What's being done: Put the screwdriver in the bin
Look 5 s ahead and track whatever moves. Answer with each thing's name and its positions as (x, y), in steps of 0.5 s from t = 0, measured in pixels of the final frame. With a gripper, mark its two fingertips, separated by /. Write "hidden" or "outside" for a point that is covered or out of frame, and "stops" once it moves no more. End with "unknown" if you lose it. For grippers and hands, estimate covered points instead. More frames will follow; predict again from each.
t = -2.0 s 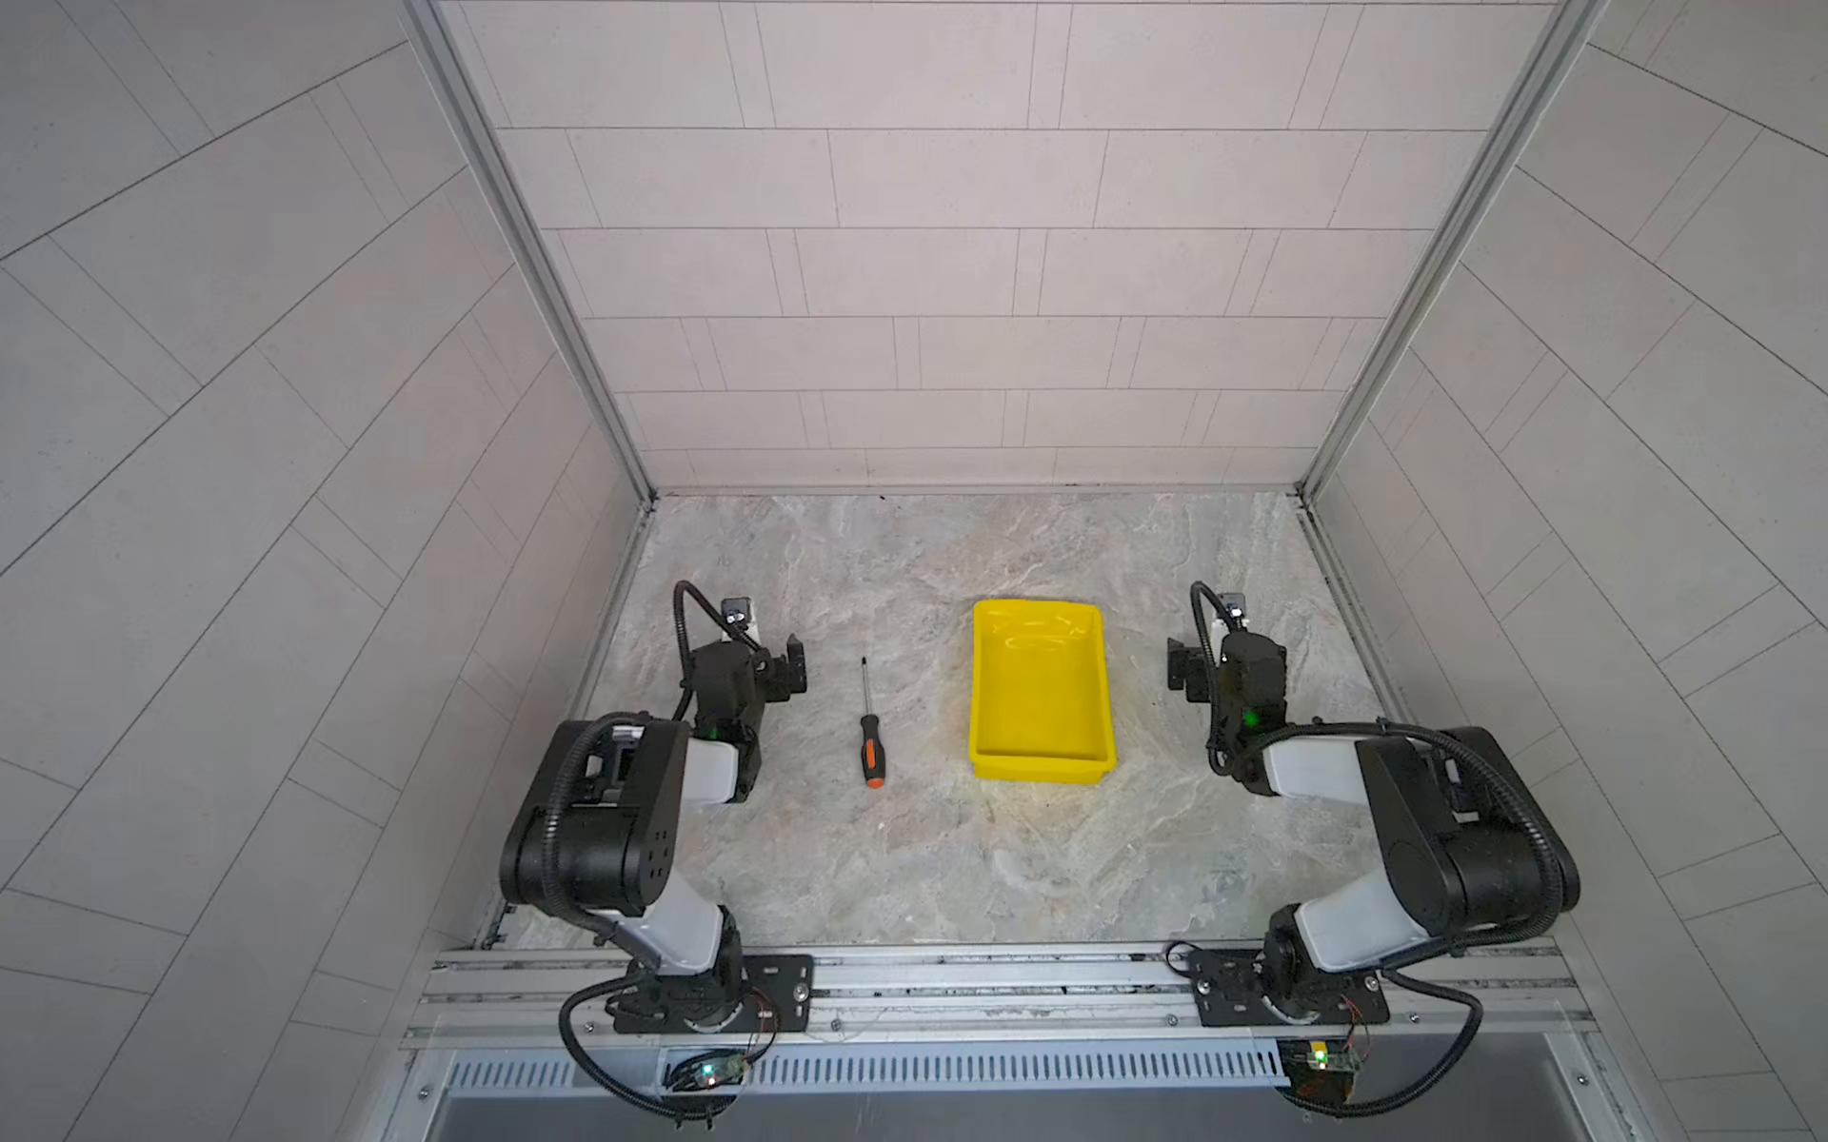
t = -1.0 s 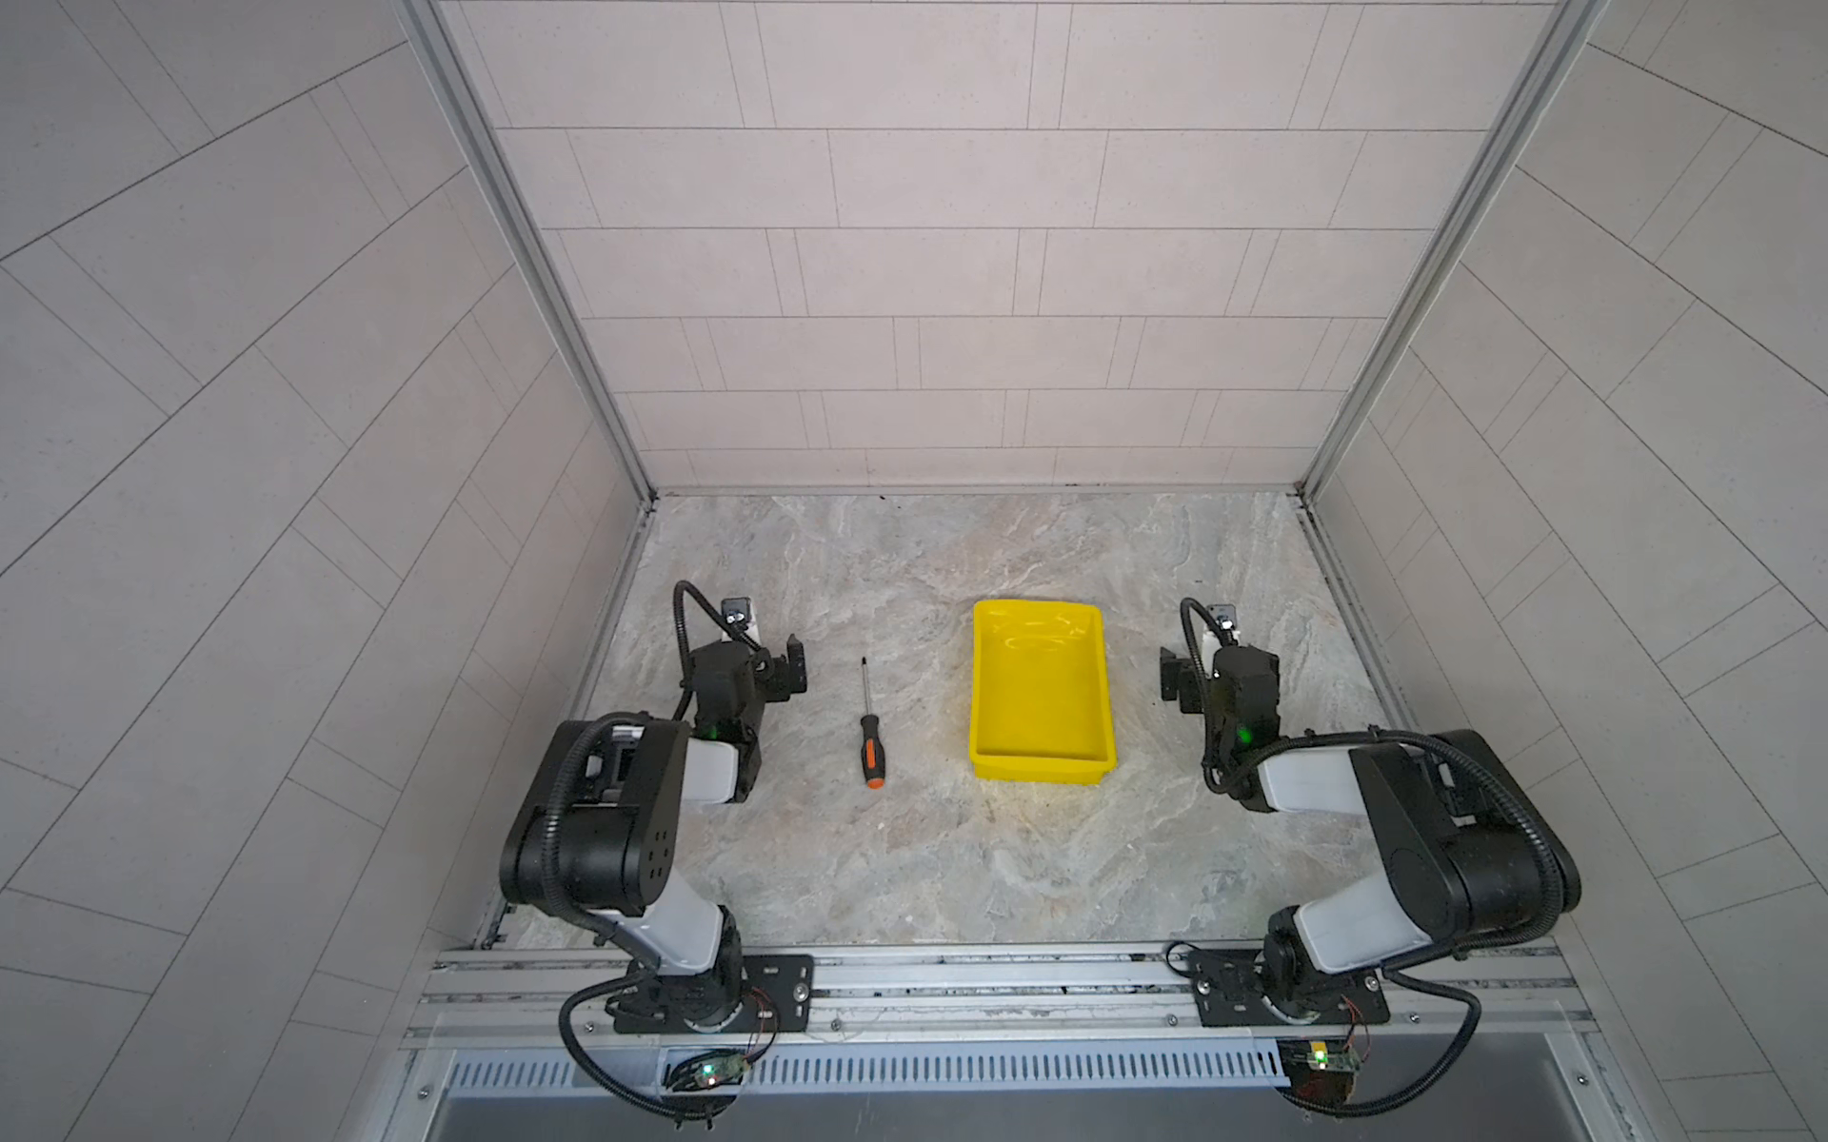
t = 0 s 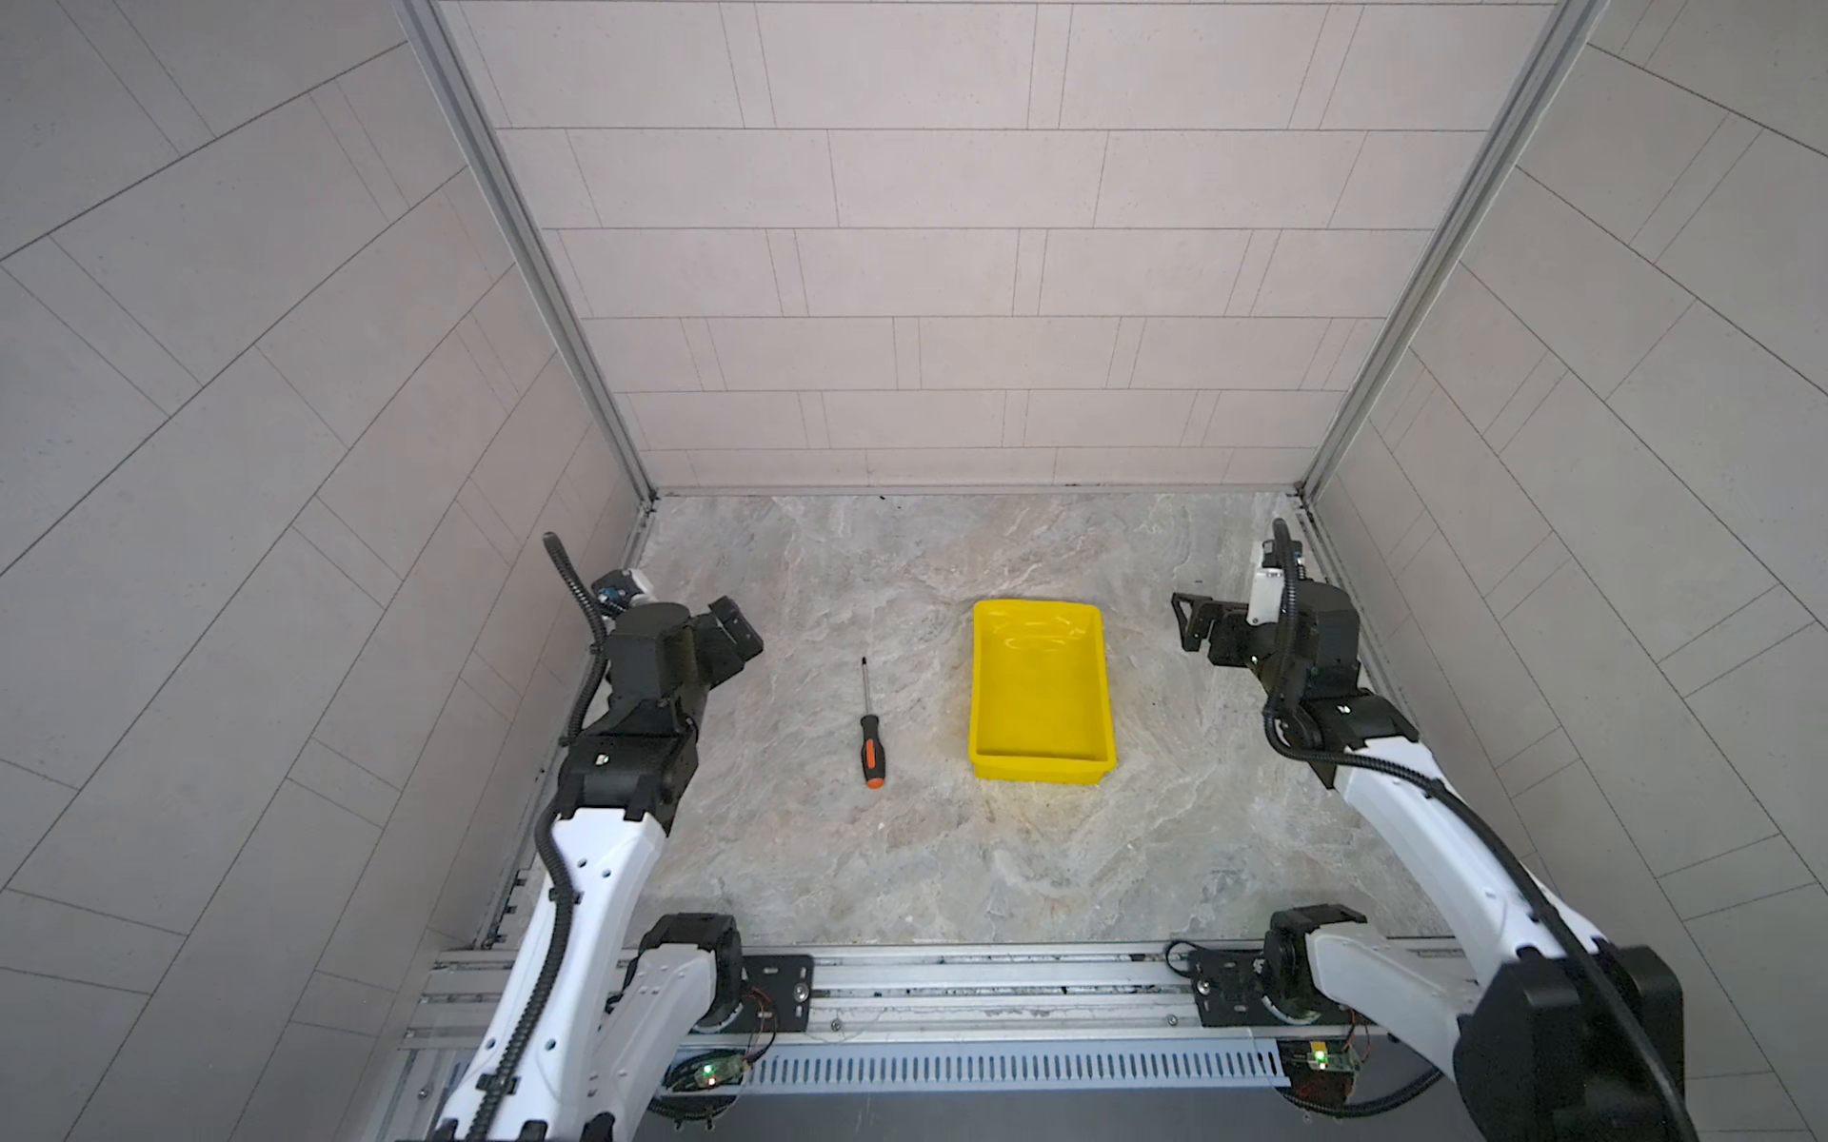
screwdriver with black and orange handle: (871, 725) (871, 725) (871, 725) (871, 725) (871, 725) (869, 725) (866, 725) (868, 721) (879, 699) (944, 646) (994, 677)
left gripper: (634, 634)/(723, 600) (803, 694)/(860, 688) (813, 728)/(881, 716) (826, 739)/(894, 727) (835, 739)/(897, 730) (845, 741)/(889, 735) (850, 742)/(884, 737) (851, 738)/(883, 735) (864, 716)/(896, 714) (927, 662)/(960, 664) (975, 689)/(1004, 699)
right gripper: (1174, 597)/(1191, 645) (1165, 708)/(1202, 765) (1168, 734)/(1205, 787) (1174, 742)/(1209, 796) stops

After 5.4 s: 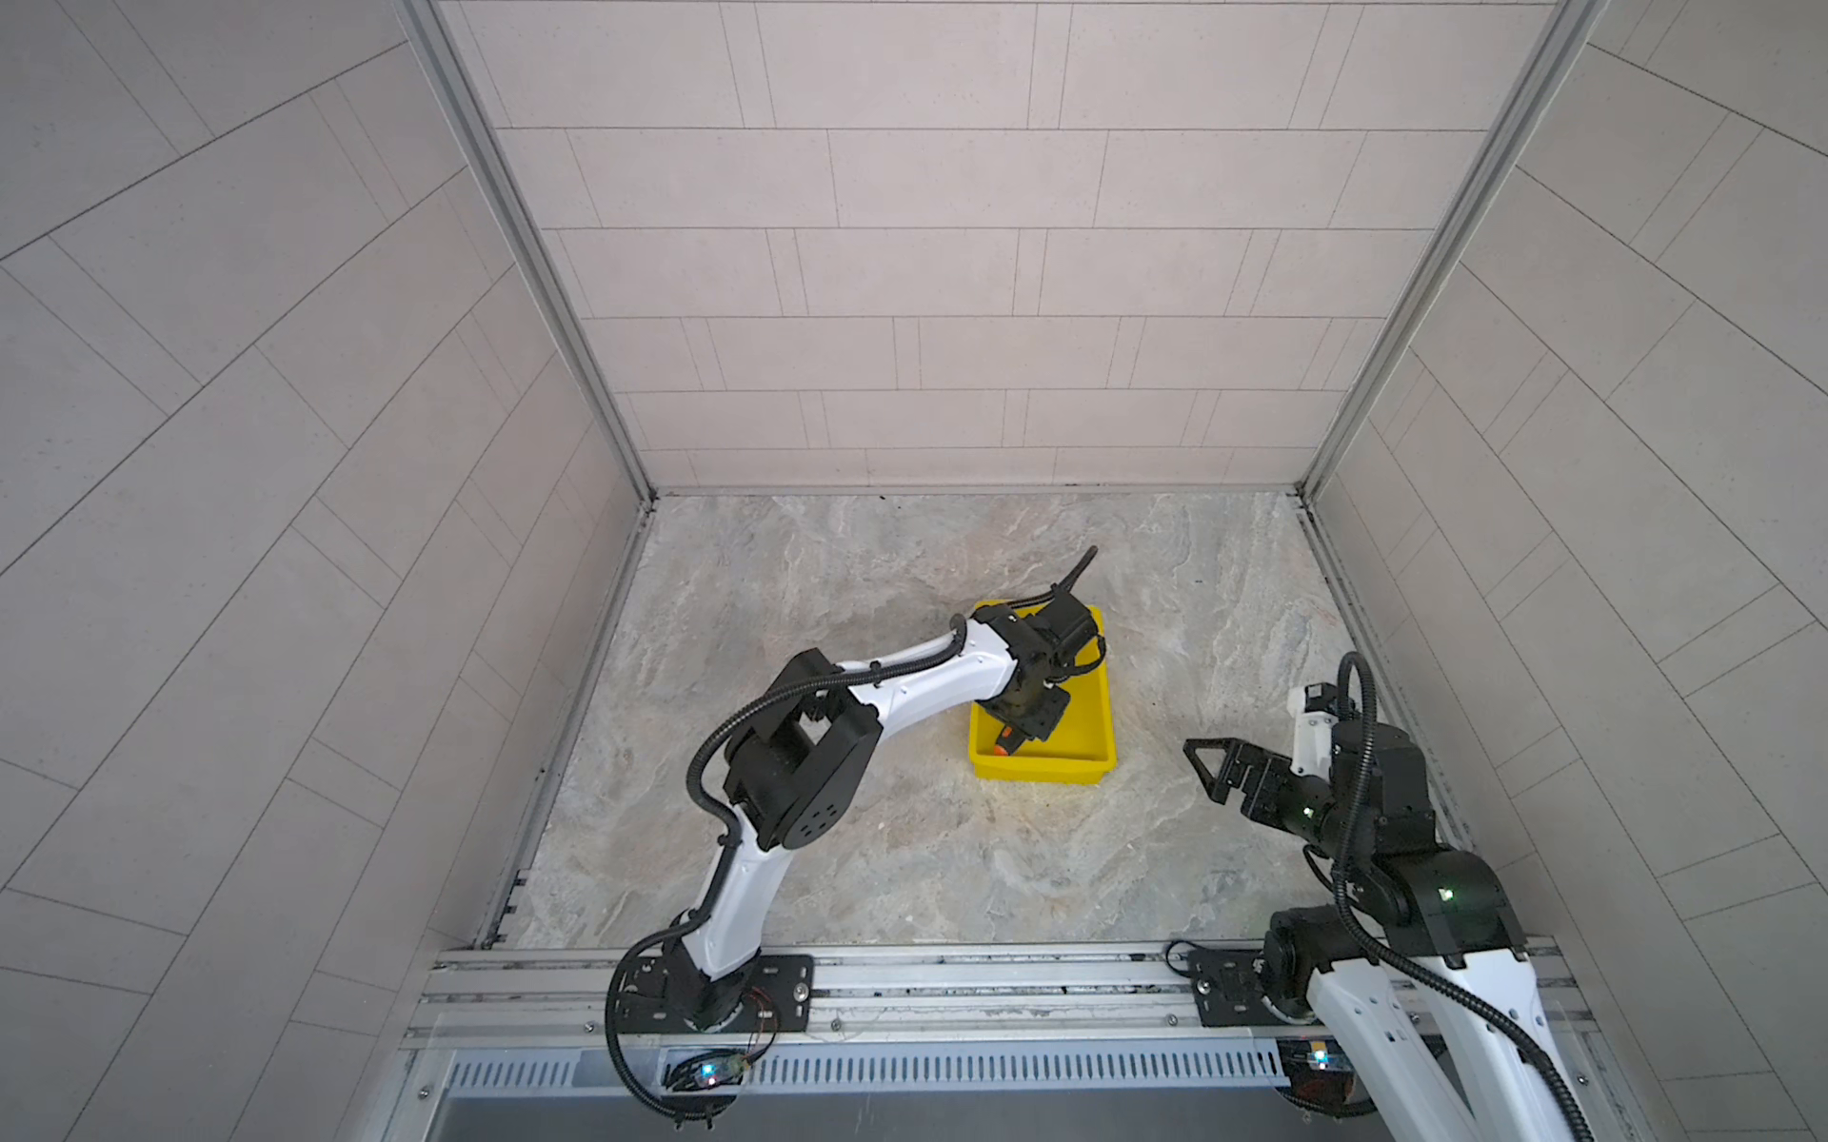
left gripper: (1014, 711)/(1040, 728) (1007, 706)/(1049, 733) (1015, 691)/(1069, 727) (919, 652)/(987, 671) (764, 623)/(873, 625) (694, 641)/(803, 634) (684, 657)/(780, 642) (695, 657)/(789, 645) stops
right gripper: (1185, 745)/(1217, 799) (1185, 745)/(1217, 799) (1185, 745)/(1217, 799) (1184, 726)/(1212, 778) (1192, 675)/(1210, 724) (1174, 649)/(1194, 694) (1171, 647)/(1207, 686) (1183, 639)/(1239, 660) (1183, 637)/(1250, 647) (1178, 637)/(1251, 643) (1163, 650)/(1242, 652)

